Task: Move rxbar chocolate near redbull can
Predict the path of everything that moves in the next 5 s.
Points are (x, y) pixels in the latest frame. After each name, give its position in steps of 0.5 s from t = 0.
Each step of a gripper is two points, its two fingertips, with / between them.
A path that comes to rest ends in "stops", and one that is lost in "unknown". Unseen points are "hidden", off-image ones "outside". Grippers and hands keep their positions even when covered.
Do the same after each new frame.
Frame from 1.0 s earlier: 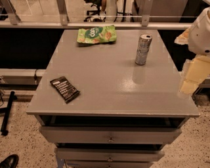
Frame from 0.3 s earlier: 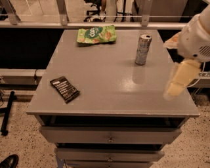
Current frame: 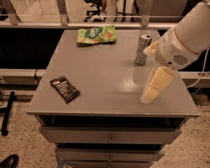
black rxbar chocolate bar: (65, 90) (65, 90) (65, 90) (65, 90) (65, 90) (65, 90) (63, 93) (63, 93) (74, 88) (102, 73) (114, 72)
robot gripper: (145, 101)/(144, 51) (109, 101)/(115, 56) (75, 101)/(89, 60) (59, 103)/(75, 65) (52, 105)/(69, 70) (53, 103)/(67, 78) (56, 100)/(65, 86) (58, 99)/(64, 89) (69, 93)/(74, 84) (97, 78)/(101, 70) (109, 77)/(113, 69)

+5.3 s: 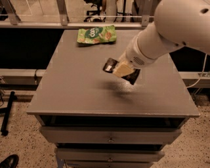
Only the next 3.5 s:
black rxbar chocolate bar: (122, 71) (141, 71) (153, 72) (156, 71) (158, 70) (156, 73) stops
robot gripper: (117, 76)/(121, 68) (137, 76)/(140, 68) (149, 75)/(152, 67) (152, 75)/(155, 66) (154, 74)/(157, 66) (151, 75)/(157, 59) (151, 76)/(161, 49) (172, 77)/(183, 48)

